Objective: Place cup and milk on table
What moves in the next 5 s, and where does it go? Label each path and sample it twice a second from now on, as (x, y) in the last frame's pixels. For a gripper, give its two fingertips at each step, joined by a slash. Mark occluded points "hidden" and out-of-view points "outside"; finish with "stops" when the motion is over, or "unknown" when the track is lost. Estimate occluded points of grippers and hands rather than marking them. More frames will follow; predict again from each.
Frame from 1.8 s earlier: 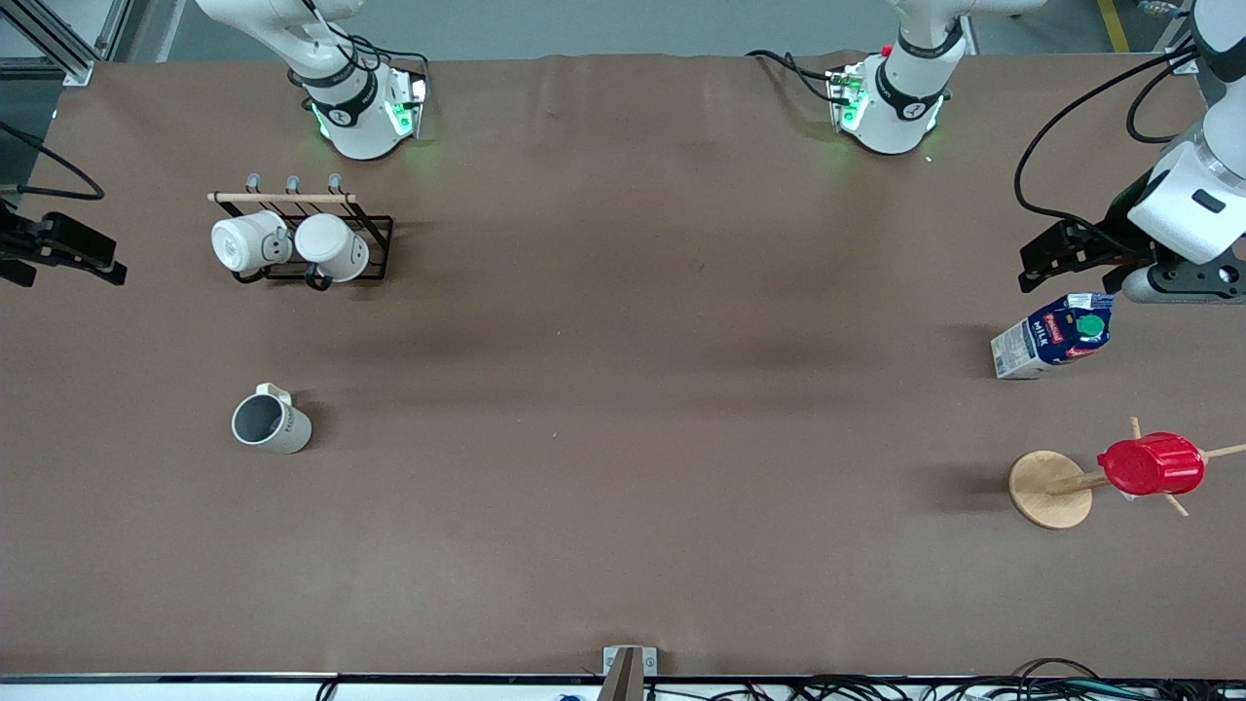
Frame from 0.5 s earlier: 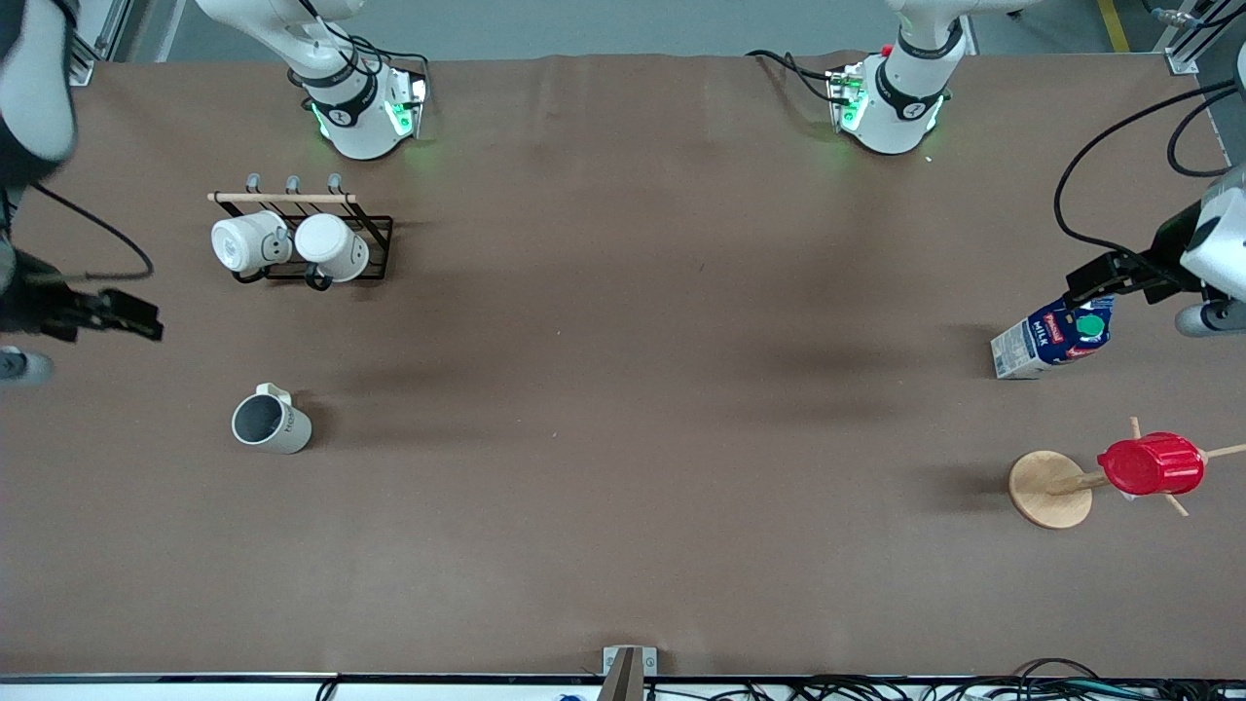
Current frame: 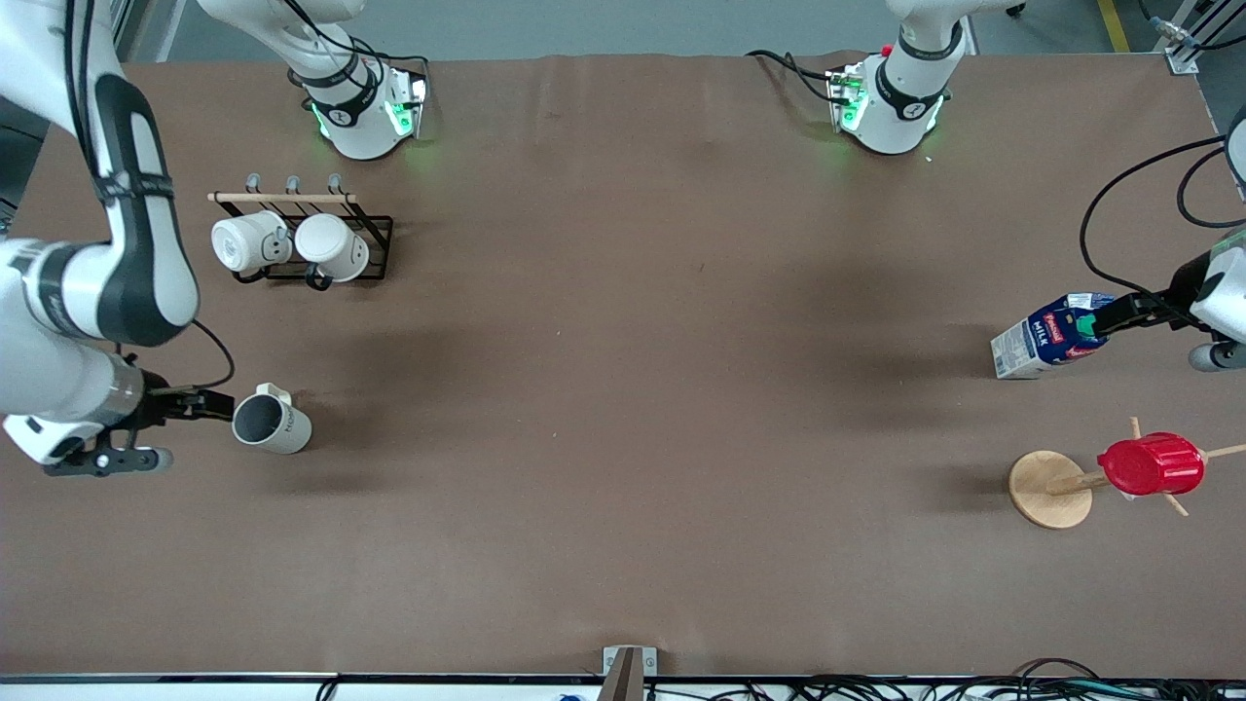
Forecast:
grey mug: (271, 421) (271, 421) (274, 422) (276, 423) (294, 405) (446, 376) (581, 354) (619, 343) (635, 341) stops
blue and white milk carton: (1051, 337) (1051, 337) (1051, 337) (1051, 337) (1051, 337) (1051, 337) (1049, 340) (1042, 374) (962, 393) (864, 385) (765, 377)
robot's left gripper: (1102, 333)/(1172, 325) (1092, 346)/(1157, 339) (1071, 347)/(1131, 340) (1061, 340)/(1119, 333) (1068, 338)/(1114, 333) (1063, 336)/(1107, 331) (1069, 338)/(1093, 336) (1063, 369)/(1090, 369) (981, 379)/(1008, 383) (840, 362)/(866, 366) (741, 359)/(766, 360)
robot's right gripper: (166, 418)/(228, 414) (208, 427)/(263, 423) (231, 425)/(269, 423) (252, 426)/(254, 426) (260, 410)/(263, 410) (418, 377)/(421, 377) (560, 353)/(562, 353) (596, 340)/(598, 341) (610, 338)/(614, 338) (595, 337)/(628, 340) (466, 348)/(529, 361)

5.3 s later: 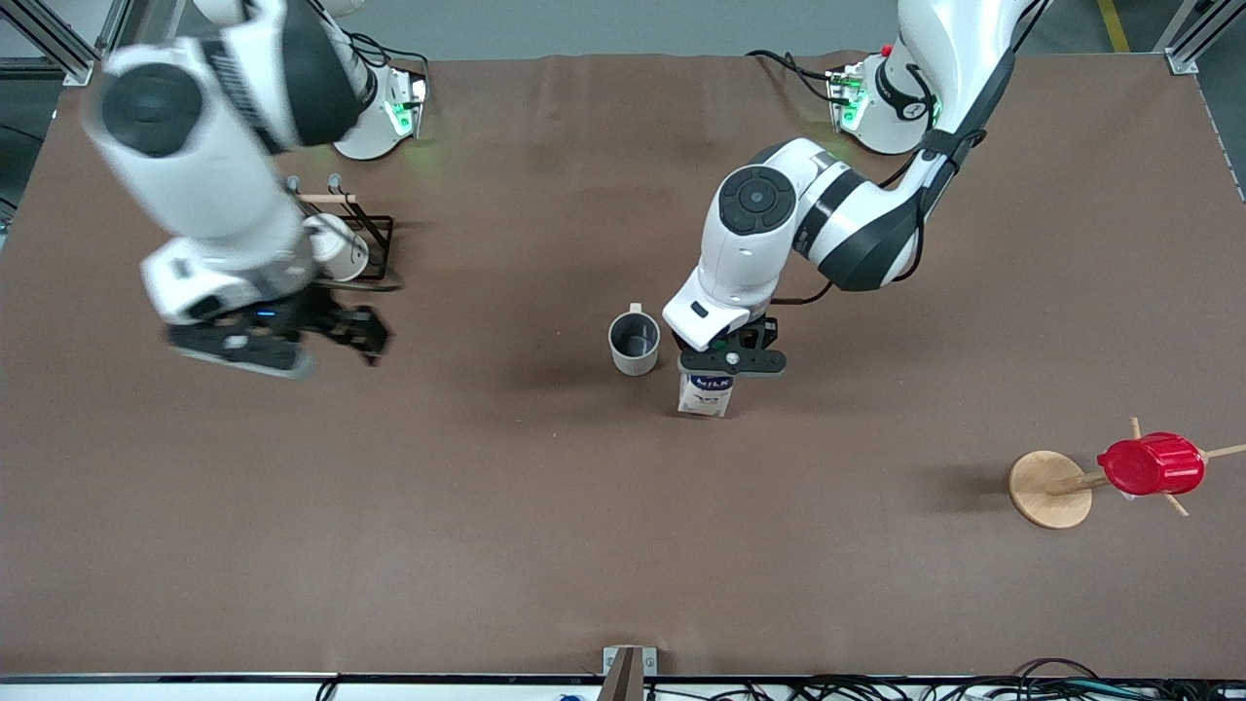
blue and white milk carton: (707, 372) (692, 367) (677, 368) (692, 359) (695, 352) (689, 344) (686, 336) stops
robot's left gripper: (705, 356)/(729, 356) (688, 348)/(711, 350) (673, 353)/(696, 355) (686, 347)/(709, 348) (688, 343)/(711, 344) (682, 336)/(704, 337) (679, 330)/(701, 331) (677, 327)/(700, 329) (681, 325)/(703, 326) (675, 328)/(717, 330) (698, 333)/(763, 331)
robot's right gripper: (301, 343)/(372, 359) (90, 315)/(169, 322) (29, 267)/(113, 272) stops

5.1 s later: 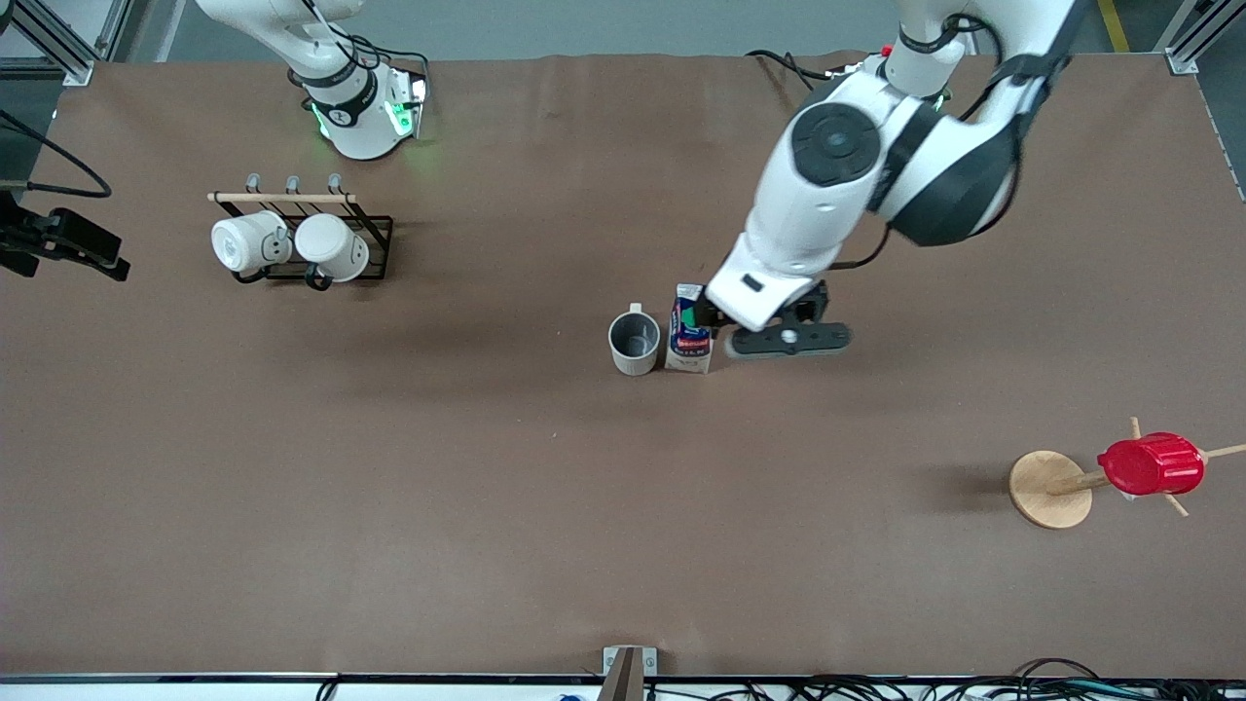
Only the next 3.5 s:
robot's left gripper: (715, 334)/(782, 330) (819, 340)/(888, 334) (864, 335)/(935, 329) (931, 319)/(1006, 314) (997, 280)/(1074, 277) (1013, 276)/(1090, 275) (1004, 285)/(1080, 287) (1003, 291)/(1080, 293)

